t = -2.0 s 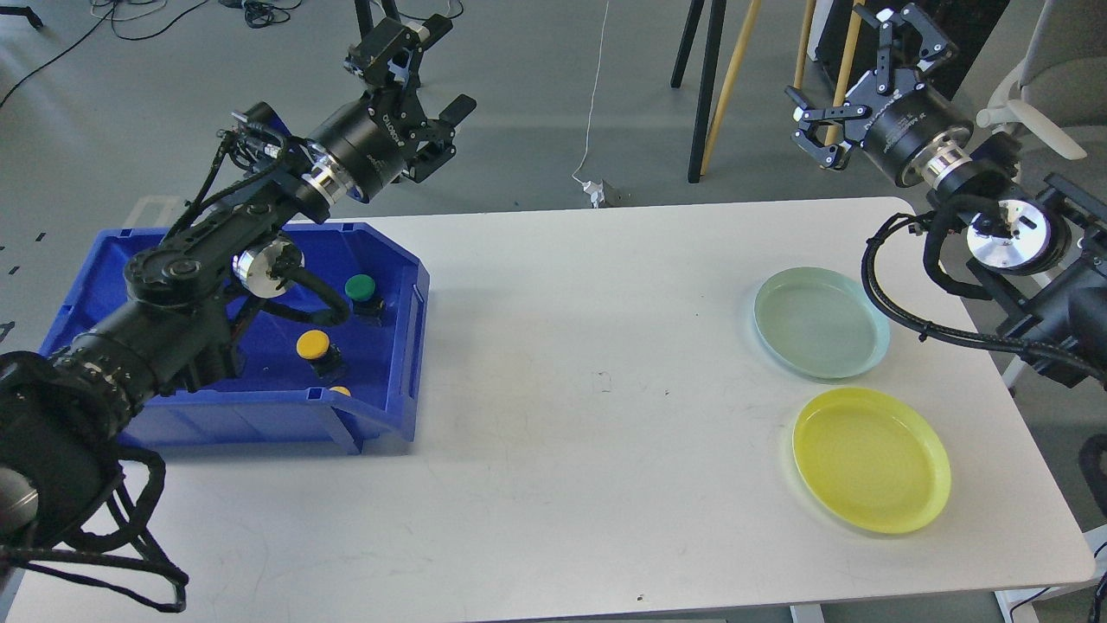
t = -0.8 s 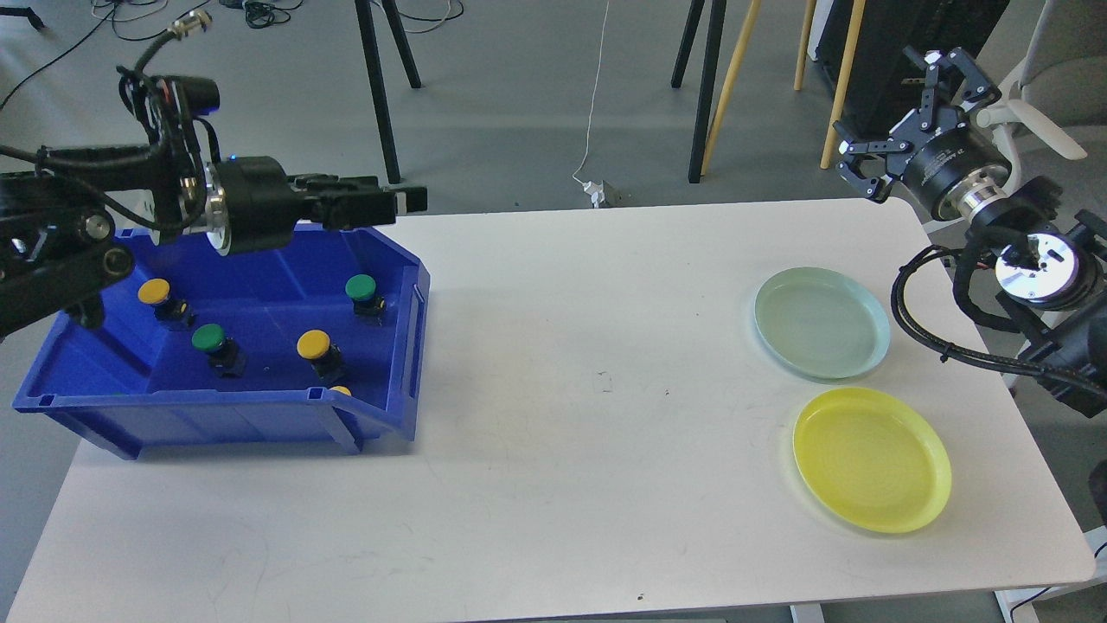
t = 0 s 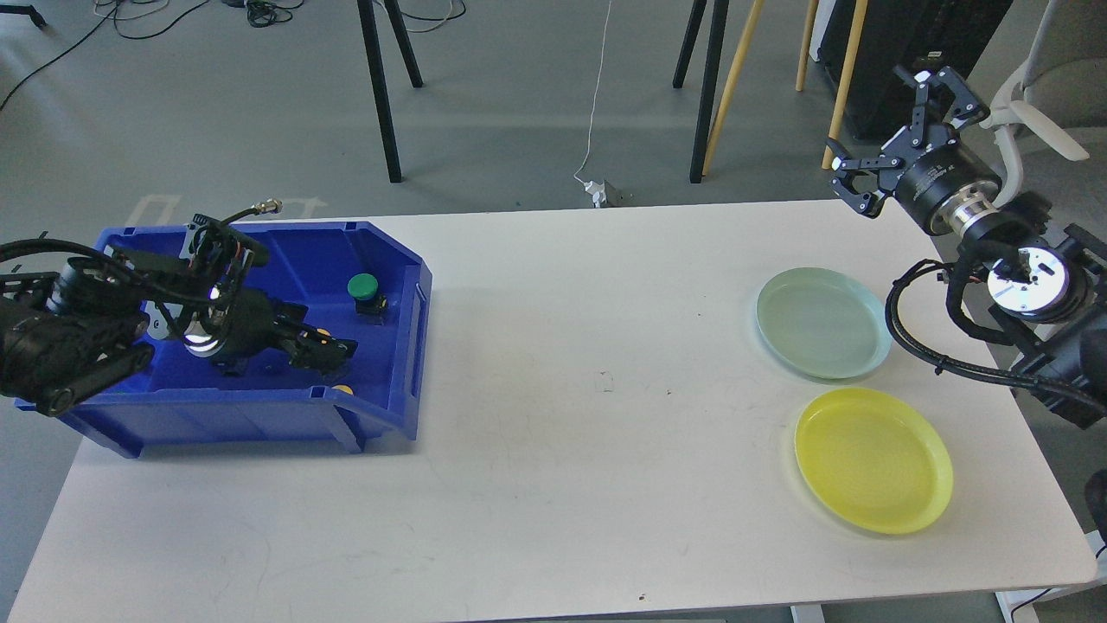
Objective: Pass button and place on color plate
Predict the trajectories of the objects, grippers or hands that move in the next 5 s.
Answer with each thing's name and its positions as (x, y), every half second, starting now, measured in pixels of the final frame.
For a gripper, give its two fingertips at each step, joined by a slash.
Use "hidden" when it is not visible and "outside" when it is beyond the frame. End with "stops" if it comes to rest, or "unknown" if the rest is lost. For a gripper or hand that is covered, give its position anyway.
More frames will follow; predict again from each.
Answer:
yellow push button: (320, 355) (327, 343) (364, 290) (587, 191) (655, 175) (657, 172) (654, 170) (651, 168) (702, 166) (866, 410) (922, 475)
robot's left gripper: (339, 347)/(292, 316) (326, 352)/(305, 337) (332, 288)/(329, 286) (576, 177)/(574, 179) (632, 174)/(631, 178) (632, 171)/(630, 175) (628, 169)/(626, 173) (625, 161)/(613, 192) (607, 148)/(597, 196) (511, 145)/(492, 180) (321, 268)/(274, 248)
robot's right gripper: (896, 71)/(833, 136) (894, 86)/(831, 150) (894, 86)/(831, 150) (830, 137)/(794, 215) (722, 151)/(690, 220) (696, 140)/(662, 206) (674, 144)/(655, 180) (672, 149)/(671, 149) (725, 166)/(725, 166) (892, 446)/(892, 446) (976, 475)/(909, 521)

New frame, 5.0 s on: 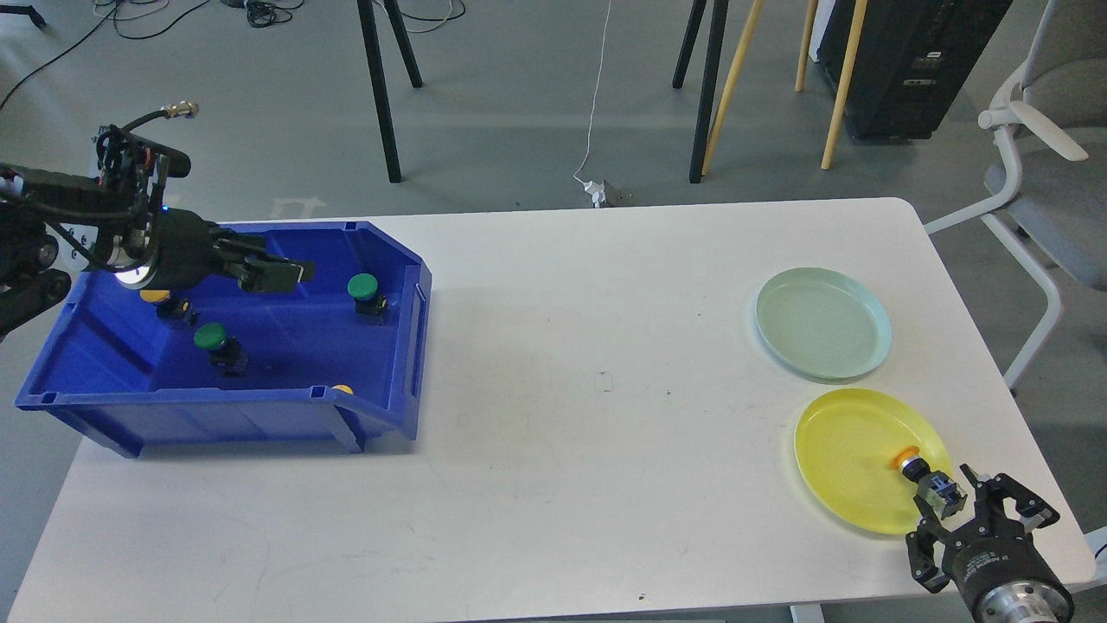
yellow push button: (927, 481) (888, 472) stops
green push button: (218, 350) (218, 350) (221, 348) (225, 348) (348, 290) (563, 216) (659, 202) (654, 199) (672, 205) (821, 300) (842, 322)
robot's left gripper: (307, 270)/(260, 249) (226, 325)/(174, 302) (230, 349)/(184, 329) (210, 337)/(205, 335) (271, 277)/(268, 276) (595, 185)/(594, 187) (628, 199)/(626, 201) (622, 196)/(621, 198) (629, 179)/(608, 214) stops
robot's right gripper: (978, 470)/(910, 514) (1044, 337)/(953, 375) (1040, 329)/(950, 368) (1037, 334)/(948, 373) (1034, 270)/(945, 317) (792, 168)/(756, 238) (687, 166)/(655, 234) (647, 177)/(636, 201) (662, 184)/(662, 185) (826, 303)/(825, 304) (853, 291)/(809, 343)

